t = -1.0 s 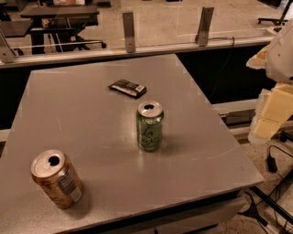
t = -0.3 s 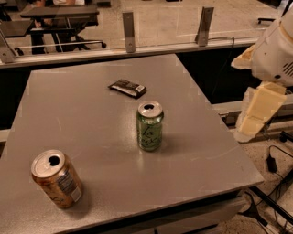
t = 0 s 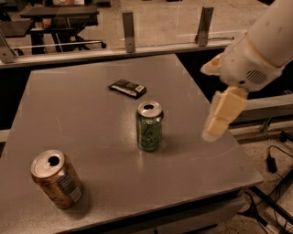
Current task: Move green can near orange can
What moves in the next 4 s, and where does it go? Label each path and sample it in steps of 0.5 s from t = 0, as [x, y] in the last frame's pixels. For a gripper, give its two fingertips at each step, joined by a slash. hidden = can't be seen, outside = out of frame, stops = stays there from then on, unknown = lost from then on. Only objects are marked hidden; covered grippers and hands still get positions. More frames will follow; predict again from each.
green soda can: [150, 126] [150, 126] [150, 126] [149, 125] [140, 126] [127, 128] [111, 139] [98, 150] [96, 156]
robot gripper: [207, 138]/[201, 70] [174, 144]/[167, 79] [157, 147]/[148, 85] [146, 139]/[140, 99] [134, 137]/[128, 106] [121, 139]/[114, 109] [104, 151]/[96, 119] [90, 164]/[82, 130] [88, 170]/[80, 134]

